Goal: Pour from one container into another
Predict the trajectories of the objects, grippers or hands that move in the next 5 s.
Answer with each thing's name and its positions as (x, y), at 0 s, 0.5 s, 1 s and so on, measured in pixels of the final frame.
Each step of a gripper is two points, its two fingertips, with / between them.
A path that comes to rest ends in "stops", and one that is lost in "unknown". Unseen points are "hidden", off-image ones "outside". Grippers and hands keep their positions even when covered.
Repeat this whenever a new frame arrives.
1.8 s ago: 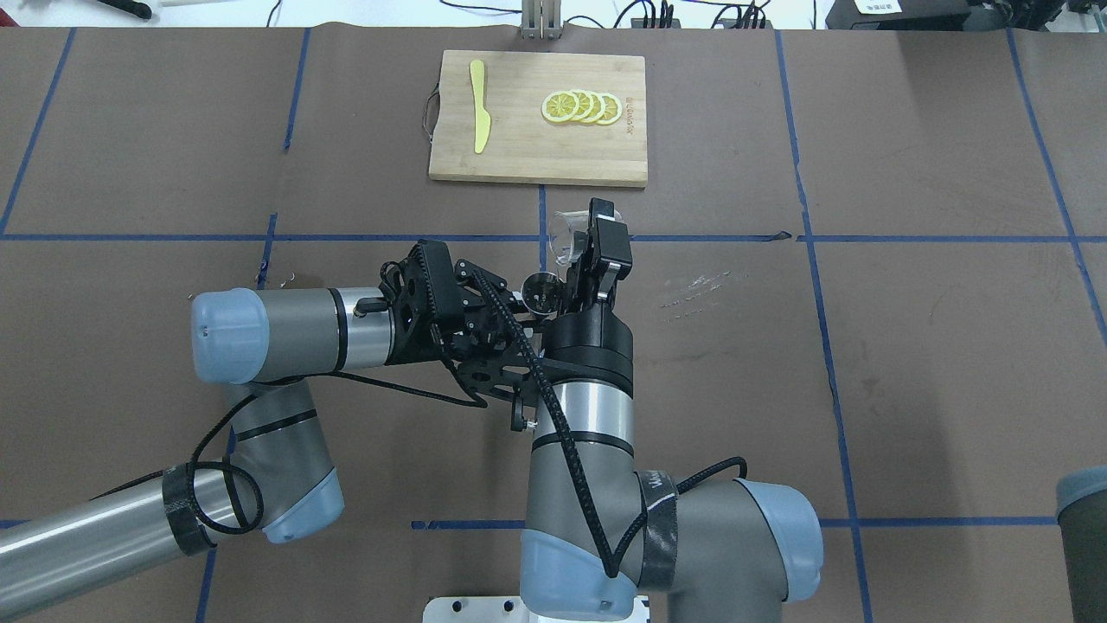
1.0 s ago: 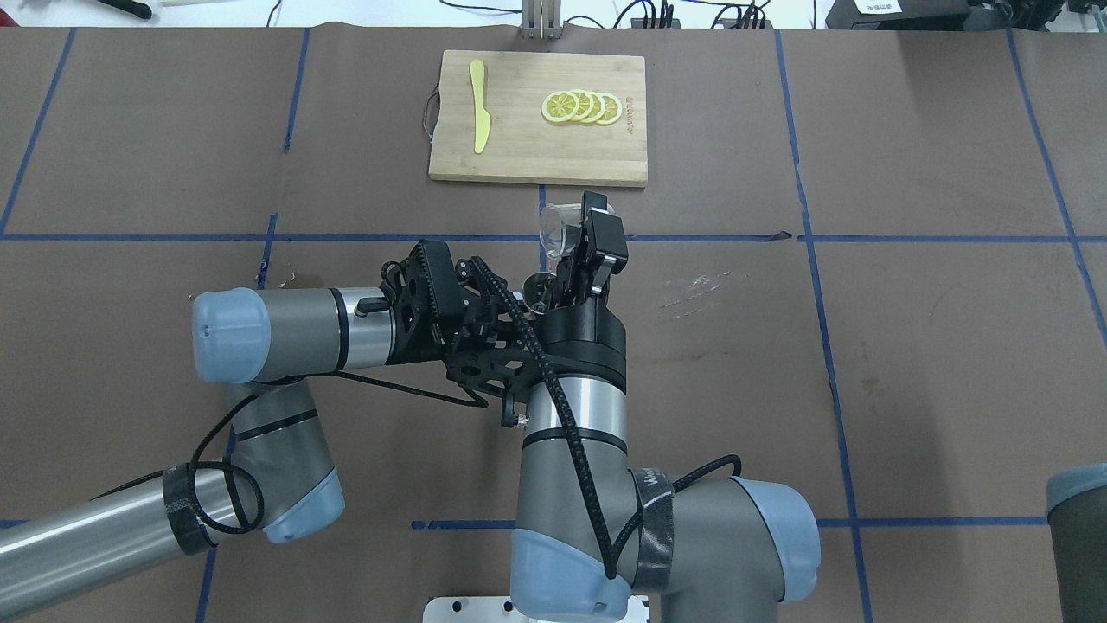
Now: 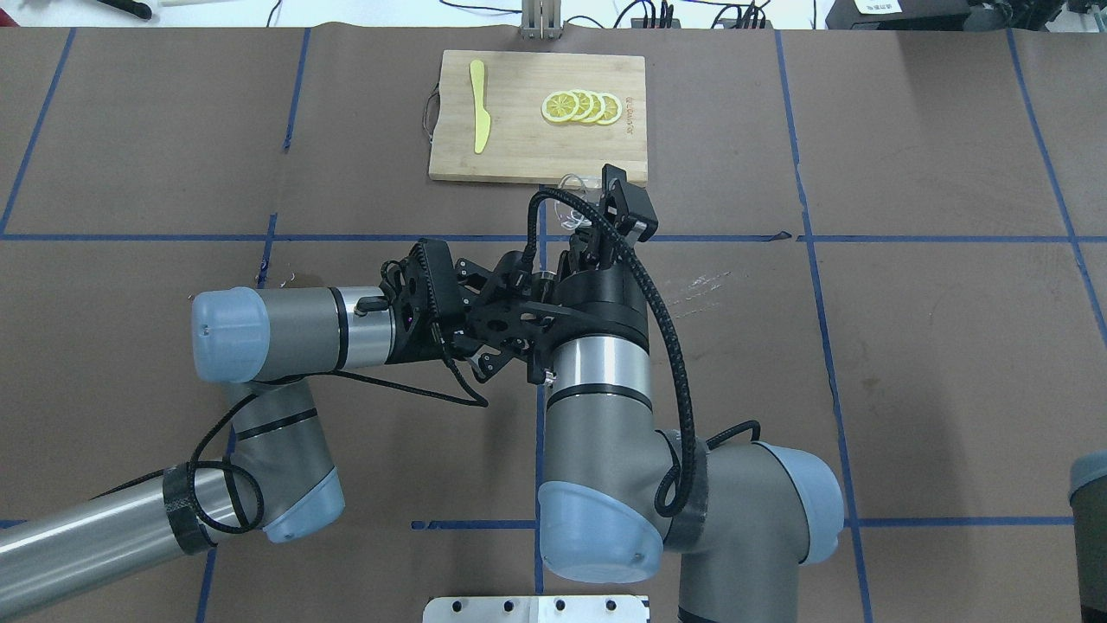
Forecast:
steel jigger: hidden (534, 292) (491, 282) (399, 284) (282, 308) (189, 315) (130, 299) (121, 314) (114, 320) (119, 320) (139, 325)
clear glass cup: (583, 202) (625, 189) (632, 183) (635, 182) stops
robot's left gripper: (545, 308)/(550, 324) (541, 297)/(546, 313) (502, 281)/(508, 297) (412, 282)/(417, 298) (295, 318)/(300, 333) (199, 309)/(206, 322) (146, 298)/(155, 308) (152, 321)/(163, 328) (116, 314)/(130, 319) (128, 315)/(142, 320) (147, 322)/(161, 327)
robot's right gripper: (586, 199)/(610, 166) (622, 183)/(649, 151) (631, 180)/(659, 148) (635, 182)/(663, 150) stops

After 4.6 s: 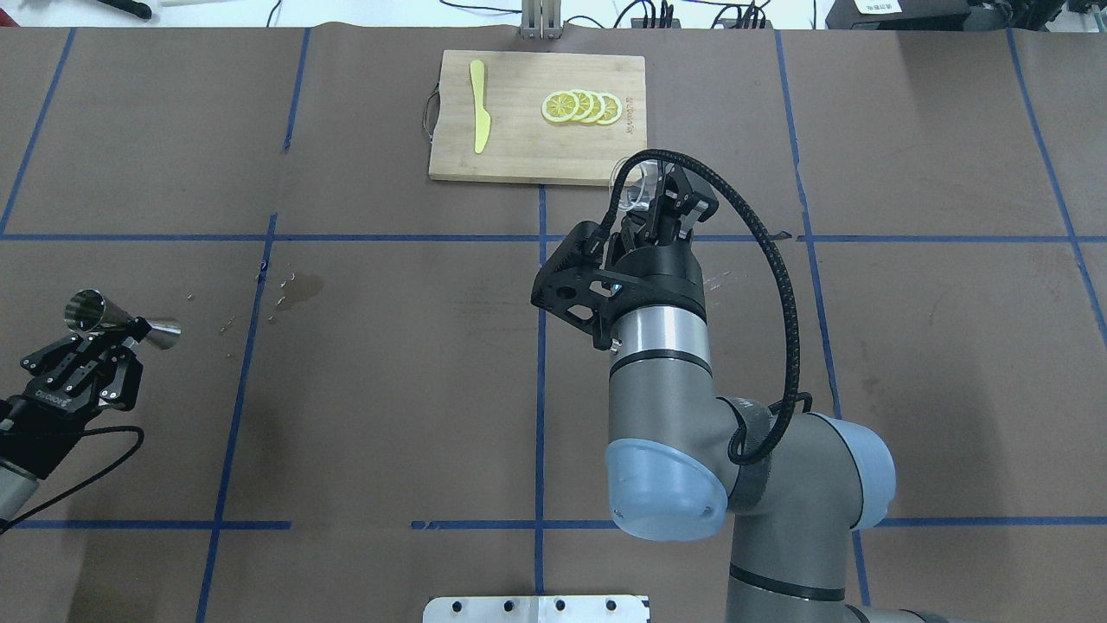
steel jigger: (121, 320) (144, 326) (170, 339) (181, 347) (185, 352) (188, 355) (191, 356) stops
robot's left gripper: (130, 316)/(144, 321) (154, 323)/(168, 329) (180, 337)/(193, 343) (188, 345)/(201, 351) (194, 350)/(207, 356) (196, 352)/(209, 358) (199, 352)/(212, 358) stops

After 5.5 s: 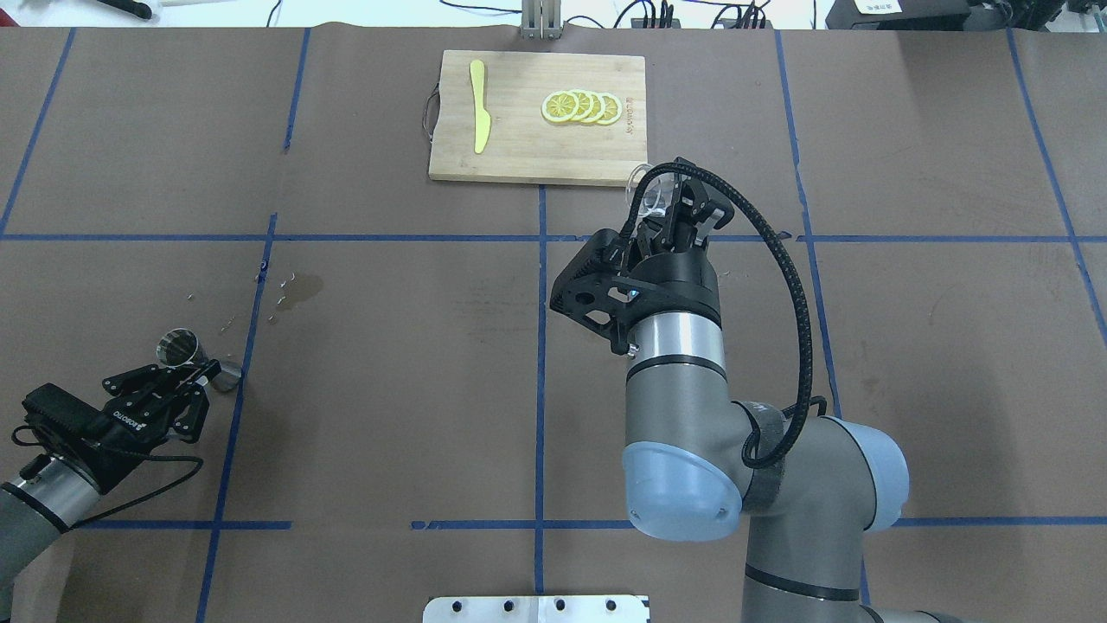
robot's left gripper: (206, 357)/(218, 364) (206, 358)/(218, 365) (205, 360)/(222, 370) (200, 359)/(225, 373) (187, 354)/(230, 378) (172, 347)/(226, 376) (162, 338)/(218, 366) (147, 331)/(203, 360) (119, 294)/(178, 328) (56, 218)/(113, 268) outside/(8, 177)

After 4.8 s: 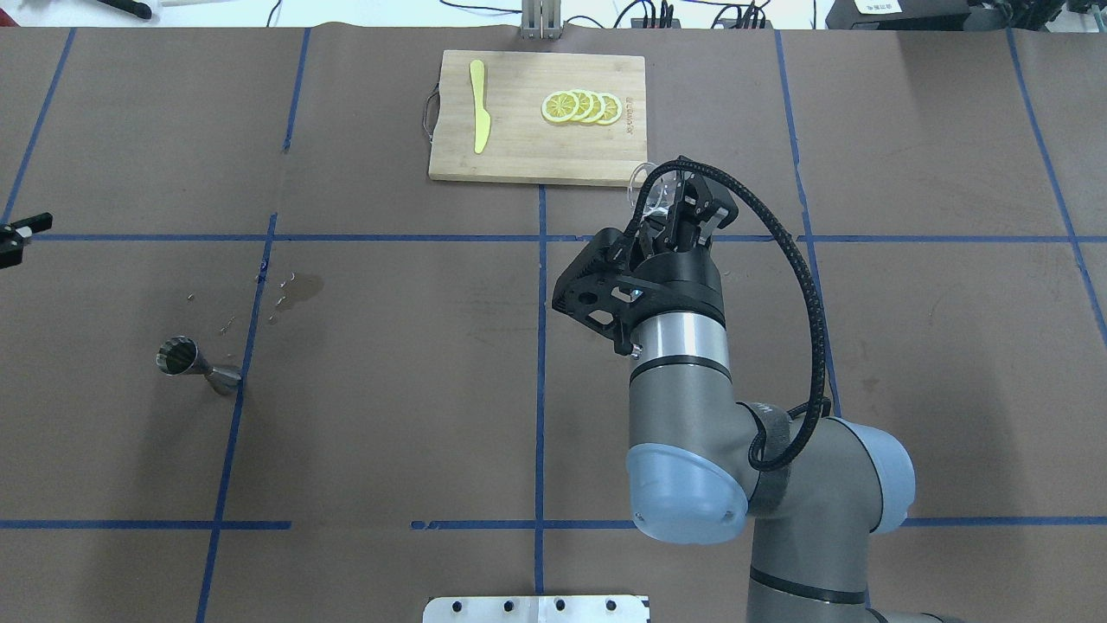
clear glass cup: (654, 192) (654, 192) (654, 194) (654, 195) (654, 194) (651, 192) (656, 197) (711, 230) (782, 261) (838, 293) (852, 324)
robot's left gripper: outside/(51, 219) outside outside outside outside outside outside outside stops
robot's right gripper: (655, 189)/(684, 158) (655, 190)/(684, 158) (656, 193)/(684, 162) (655, 194)/(684, 163) (655, 192)/(684, 161) (651, 191)/(681, 161) (653, 194)/(685, 165) (696, 217)/(735, 194) (776, 255)/(818, 241) (809, 282)/(848, 278) (823, 316)/(858, 316)

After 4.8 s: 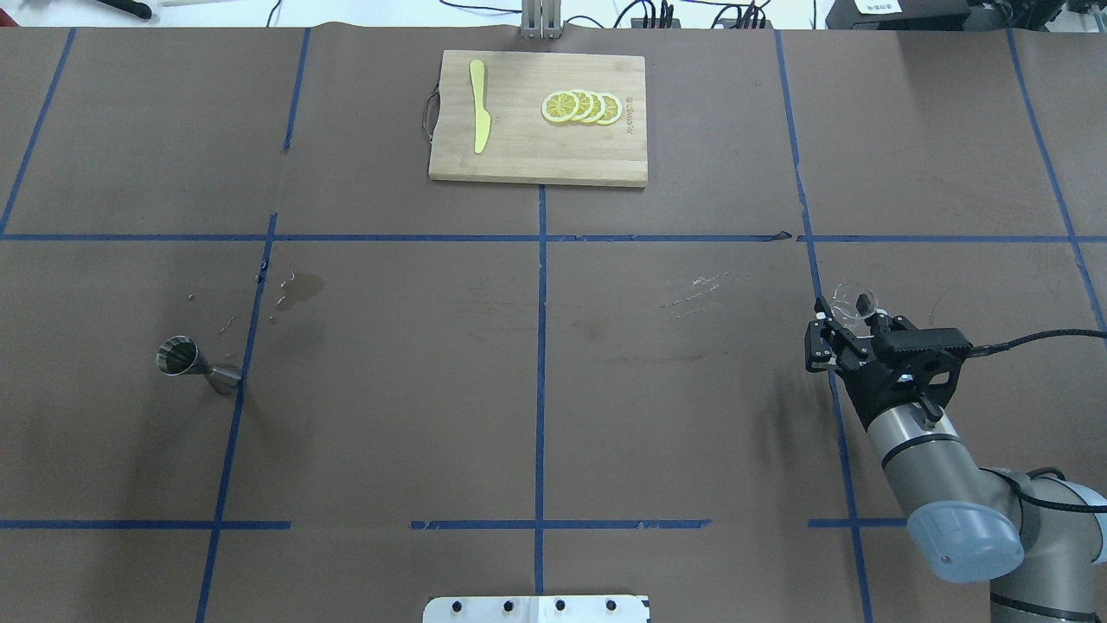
clear glass cup: (851, 311) (853, 338) (855, 344) stops
robot's right gripper: (820, 298)/(857, 296) (822, 329)/(857, 329) (825, 335)/(859, 335) (826, 337)/(860, 337) (830, 335)/(864, 336) (825, 334)/(873, 335) (820, 334)/(870, 336) (816, 331)/(880, 333) (820, 324)/(886, 324) (819, 288)/(890, 286) (875, 234)/(947, 226)

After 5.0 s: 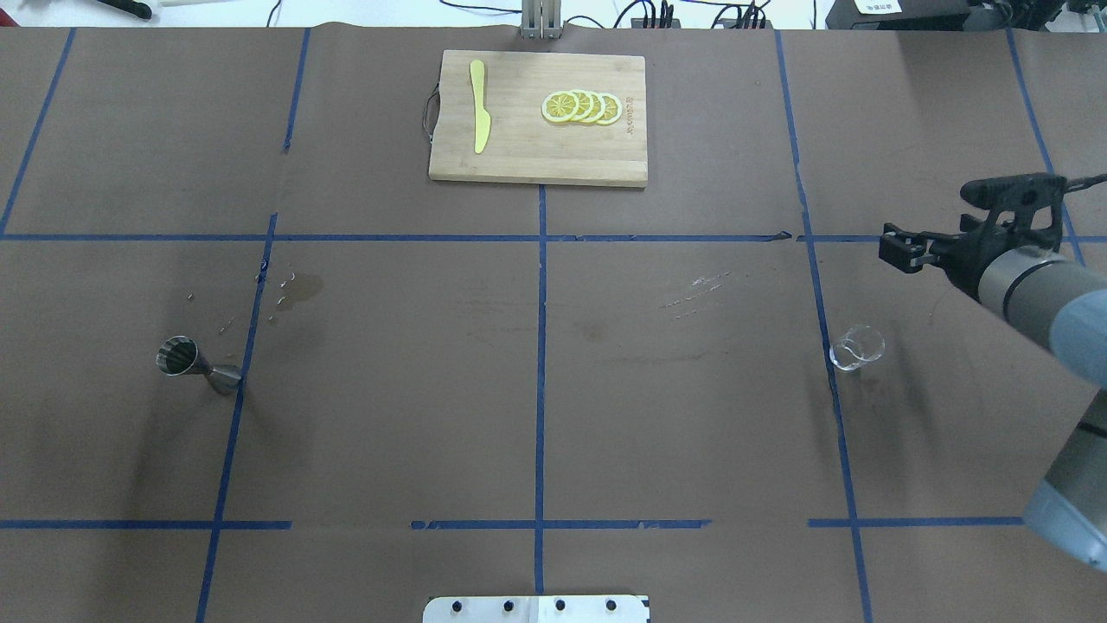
robot's right gripper: (884, 230)/(956, 222) (1038, 196)/outside outside outside outside outside outside stops

